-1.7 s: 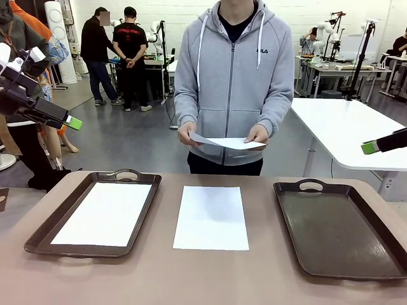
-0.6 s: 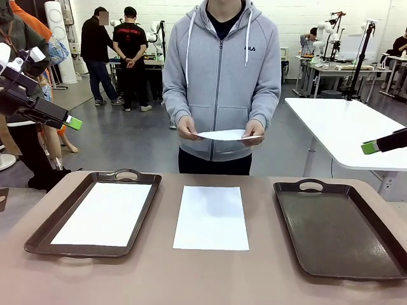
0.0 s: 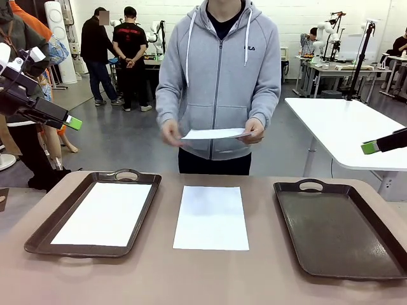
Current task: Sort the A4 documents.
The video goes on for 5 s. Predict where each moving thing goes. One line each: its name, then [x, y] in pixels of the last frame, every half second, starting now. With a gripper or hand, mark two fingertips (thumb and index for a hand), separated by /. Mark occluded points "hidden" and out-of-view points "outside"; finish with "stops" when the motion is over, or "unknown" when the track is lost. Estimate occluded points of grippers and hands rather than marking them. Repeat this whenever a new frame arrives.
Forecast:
white A4 sheet: [216, 134] [223, 132] [224, 133] [224, 134] [225, 135] [224, 132] [225, 130] [222, 130] [220, 130] stops
hand on the left: [179, 136]/[181, 144] [136, 153]/[121, 166] [127, 157]/[107, 171] [126, 158]/[105, 172] [125, 159]/[104, 173] stops
hand on the right: [245, 132]/[239, 139] [250, 134]/[244, 139] [249, 135]/[248, 140] [248, 135]/[250, 140] [247, 135]/[253, 140] [246, 134]/[250, 139] [246, 132]/[248, 139] [244, 132]/[246, 138] stops
robot's left gripper: [79, 126]/[63, 126] [79, 126]/[63, 126] [79, 126]/[63, 126] [79, 126]/[63, 126] [79, 126]/[63, 126] [83, 127]/[67, 128] [132, 136]/[116, 149] [164, 120]/[153, 141] [184, 113]/[176, 136] [196, 116]/[191, 141] [200, 118]/[196, 144]

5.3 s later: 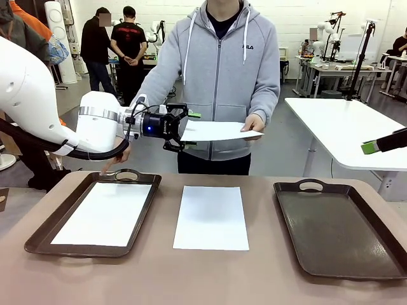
white A4 sheet: [219, 131] [219, 130] [218, 130] [218, 132] [216, 134] [216, 144] [208, 142] [202, 151] [171, 161] [150, 173] [136, 189]
hand on the right: [241, 131]/[244, 139] [240, 130]/[244, 138] [240, 130]/[244, 137] [240, 128]/[249, 133] [245, 126]/[249, 131] [248, 127]/[251, 132] [251, 126]/[254, 132] [251, 128]/[254, 132] [242, 141]/[247, 145] [249, 163]/[253, 166] [251, 171]/[255, 174]
robot's left gripper: [201, 118]/[199, 142] [204, 123]/[202, 134] [203, 127]/[203, 131] [202, 129]/[202, 129] [200, 126]/[200, 127] [201, 128]/[201, 128] [201, 128]/[201, 128] [200, 136]/[200, 136] [167, 138]/[167, 139] [147, 155]/[147, 155] [137, 170]/[137, 171]

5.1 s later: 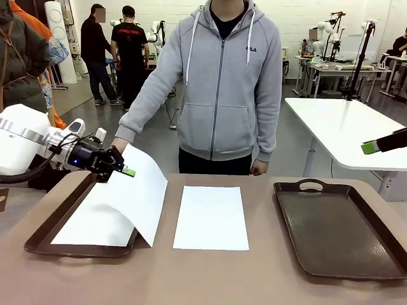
white A4 sheet: [133, 193] [114, 203] [107, 204] [103, 206] [106, 206] [108, 208] [103, 208] [101, 211] stops
hand on the left: [121, 159]/[101, 173] [121, 158]/[102, 170] [121, 158]/[103, 168] [120, 158]/[102, 167] [119, 157]/[101, 167] [119, 157]/[100, 166] [124, 156]/[107, 164] [148, 150]/[141, 154] [170, 163]/[166, 165] [174, 170]/[170, 172] [176, 170]/[171, 172]
robot's left gripper: [134, 174]/[134, 174] [111, 186]/[111, 186] [96, 191]/[96, 191] [96, 190]/[95, 190] [99, 191]/[99, 191] [100, 195]/[100, 195] [99, 194]/[90, 199] [101, 191]/[81, 201] [97, 185]/[74, 195] [103, 183]/[80, 196] [98, 186]/[75, 197]

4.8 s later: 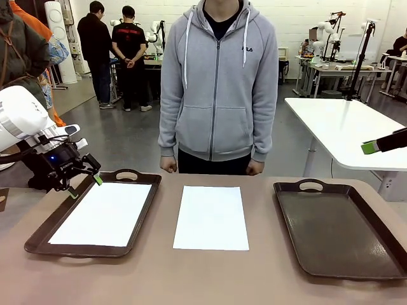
white A4 sheet: [211, 217] [211, 217] [211, 217] [211, 217] [211, 217] [211, 217] [210, 217] [205, 214] [211, 183] [213, 158] [209, 149]
hand on the left: [176, 170]/[171, 172] [176, 170]/[172, 172] [179, 169]/[174, 171] [183, 168]/[177, 171] [188, 163]/[182, 167] [192, 168]/[183, 173] [191, 188]/[179, 189] [185, 186]/[177, 186] [186, 165]/[181, 166] [192, 150]/[186, 152] [194, 144]/[188, 147]
hand on the right: [247, 171]/[250, 175] [245, 170]/[249, 175] [245, 170]/[248, 175] [244, 170]/[247, 175] [239, 170]/[243, 173] [232, 167]/[237, 170] [232, 165]/[238, 168] [233, 163]/[238, 167] [238, 151]/[242, 163] [241, 145]/[242, 157] [240, 147]/[235, 152]
robot's left gripper: [99, 185]/[76, 197] [98, 186]/[75, 197] [99, 185]/[76, 195] [107, 146]/[85, 150] [76, 117]/[55, 122] [76, 117]/[61, 116] [88, 129]/[75, 127] [85, 126]/[71, 124] stops

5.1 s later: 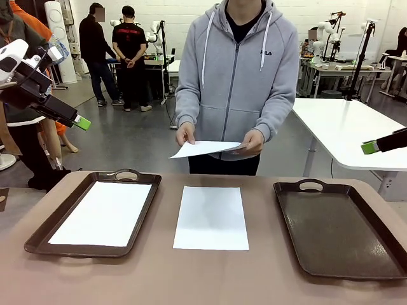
white A4 sheet: [209, 149] [210, 147] [210, 146] [199, 147] [196, 149] [198, 150] [202, 150] stops
hand on the left: [193, 143]/[186, 147] [190, 141]/[184, 145] [184, 140]/[178, 142] [181, 139]/[175, 140] [180, 138]/[173, 140] [180, 138]/[173, 140] [181, 139]/[174, 142] stops
hand on the right: [238, 146]/[234, 152] [237, 142]/[238, 148] [248, 144]/[252, 151] [300, 168]/[317, 180] [320, 178]/[342, 192] [318, 177]/[340, 191] [317, 175]/[340, 188] [316, 174]/[339, 187] [316, 174]/[338, 188] stops
robot's right gripper: [386, 142]/[365, 149] [386, 142]/[365, 149] [386, 142]/[365, 149] [386, 142]/[365, 149] [386, 142]/[365, 149] [386, 142]/[365, 149] [386, 143]/[365, 149] [339, 170]/[319, 166] [275, 175]/[259, 157] [238, 180]/[226, 155] [229, 171]/[221, 145]

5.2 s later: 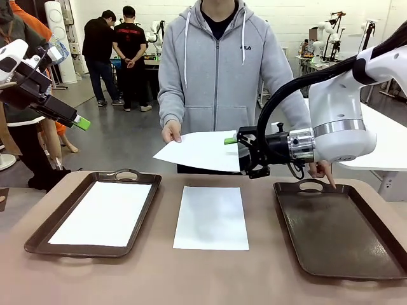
white A4 sheet: [203, 150] [203, 149] [204, 149] [204, 148] [204, 147] [202, 150] [201, 159] [205, 168] stops
hand on the left: [179, 141]/[172, 144] [180, 140]/[172, 143] [180, 140]/[172, 142] [180, 139]/[172, 142] [180, 138]/[173, 141] [179, 138]/[173, 142] [182, 144]/[177, 151] [181, 160]/[177, 165] [173, 170]/[169, 174] stops
robot's right gripper: [231, 169]/[224, 143] [225, 167]/[222, 138] [221, 166]/[219, 145] [224, 155]/[224, 147] [224, 151]/[224, 149] stops

